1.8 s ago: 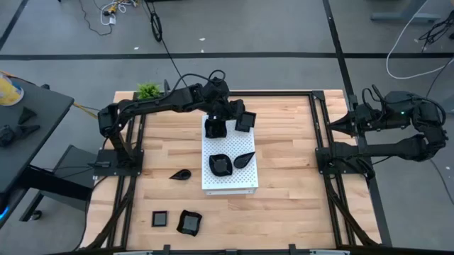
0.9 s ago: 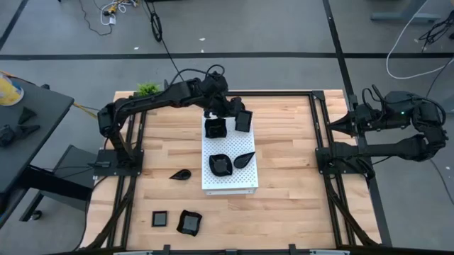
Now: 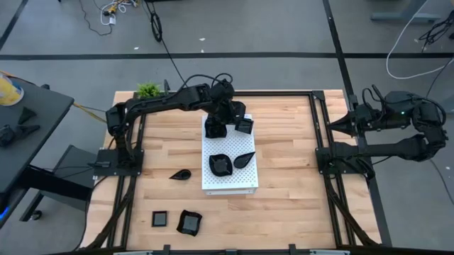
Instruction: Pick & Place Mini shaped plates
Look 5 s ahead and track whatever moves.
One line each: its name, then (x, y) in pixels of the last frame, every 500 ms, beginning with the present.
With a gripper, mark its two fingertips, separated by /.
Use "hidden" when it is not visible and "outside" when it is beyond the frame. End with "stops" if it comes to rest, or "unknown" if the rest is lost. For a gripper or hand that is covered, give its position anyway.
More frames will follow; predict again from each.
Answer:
robot's left gripper: (239, 124)/(239, 124) (238, 122)/(238, 122) (238, 120)/(238, 120) (237, 120)/(239, 120) (238, 121)/(241, 120) (243, 112)/(246, 112) (240, 114)/(242, 116) (228, 123)/(229, 125) (191, 145)/(192, 148) (177, 160)/(178, 163) (172, 166)/(175, 172)

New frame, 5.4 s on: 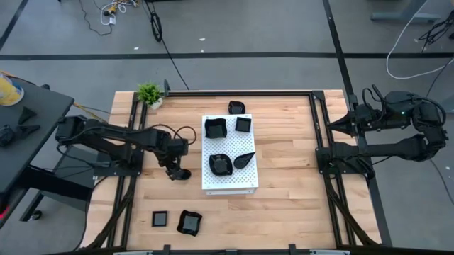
black teardrop plate: (181, 175) (181, 175) (181, 175) (181, 175) (181, 177) (182, 178) (182, 177) (182, 172) (191, 163) (206, 151) (228, 129)
robot's left gripper: (172, 167)/(176, 174) (173, 170)/(176, 177) (173, 173)/(176, 179) (174, 174)/(175, 178) (174, 176)/(175, 177) (174, 178)/(174, 178) (174, 177)/(174, 177) (170, 171)/(170, 171) (181, 164)/(181, 164) (194, 156)/(194, 156) (226, 137)/(226, 137)

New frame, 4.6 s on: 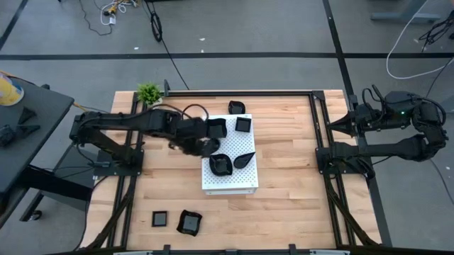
black teardrop plate: (211, 148) (232, 125) (234, 120) (234, 117) (233, 114) (230, 110) (228, 109) (226, 109) (226, 108) (229, 114) (230, 116)
robot's left gripper: (202, 154)/(202, 154) (227, 135)/(227, 135) (230, 130)/(230, 130) (231, 127)/(231, 127) (230, 122)/(230, 122) (227, 119)/(227, 119) (225, 119)/(225, 119) (223, 119)/(223, 119) (223, 118)/(223, 118) (226, 125)/(226, 125) (226, 126)/(226, 126)
robot's right gripper: (326, 128)/(326, 127) (326, 128)/(326, 127) (325, 122)/(325, 121) (317, 100)/(317, 99) (268, 108)/(268, 106) (243, 111)/(248, 108) (236, 113)/(241, 111) (231, 113)/(236, 113) (230, 111)/(235, 110) stops

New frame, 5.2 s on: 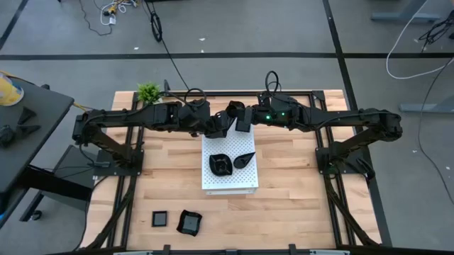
black teardrop plate: (230, 117) (231, 117) (232, 117) (232, 117) (233, 116) (237, 112) (245, 117) (251, 132) (248, 137) (246, 135) (248, 145)
robot's left gripper: (226, 126)/(226, 126) (228, 125)/(228, 125) (228, 125)/(228, 125) (228, 125)/(228, 125) (229, 124)/(233, 123) (228, 120)/(232, 118) (215, 105)/(218, 104) (213, 105)/(216, 104) (213, 106)/(216, 106) (214, 106)/(216, 106) (213, 112)/(215, 114)
robot's right gripper: (231, 110)/(234, 110) (231, 111)/(233, 111) (231, 111)/(233, 111) (231, 110)/(232, 110) (231, 110)/(232, 110) (234, 108)/(234, 108) (242, 113)/(242, 113) (248, 129)/(248, 128) (243, 134)/(243, 133) (243, 132)/(242, 130) (244, 144)/(243, 142)

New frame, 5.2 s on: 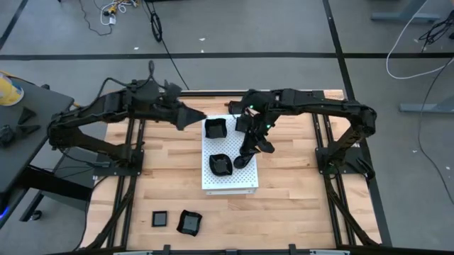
black teardrop plate: (248, 150) (247, 155) (245, 158) stops
robot's left gripper: (204, 114)/(206, 117) (182, 103)/(184, 105) stops
robot's right gripper: (244, 150)/(243, 148) (243, 155)/(242, 153) (239, 158)/(238, 156) (241, 164)/(239, 161) (241, 160)/(240, 158) (243, 160)/(241, 157) (241, 158)/(240, 156) (242, 162)/(240, 159) (242, 163)/(241, 161) (242, 160)/(240, 156) (242, 161)/(239, 155)

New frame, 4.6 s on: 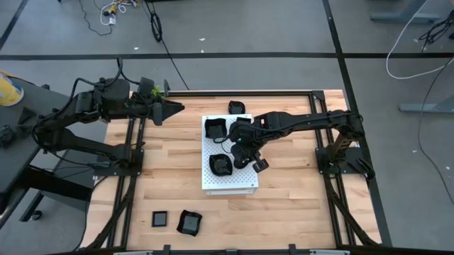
robot's left gripper: (181, 104)/(184, 107) (181, 104)/(184, 107) (181, 104)/(184, 108) (181, 102)/(183, 107) (180, 101)/(183, 106) (180, 100)/(183, 106) (179, 95)/(182, 102) (175, 85)/(178, 91) (170, 79)/(174, 84) stops
robot's right gripper: (242, 160)/(239, 156) (242, 160)/(239, 154) (237, 150)/(236, 144) (231, 133)/(231, 129) (224, 134)/(225, 131) (237, 102)/(241, 99) (248, 95)/(254, 91) (251, 97)/(256, 92) (245, 102)/(250, 99) (241, 105)/(246, 101) (240, 106)/(245, 102)

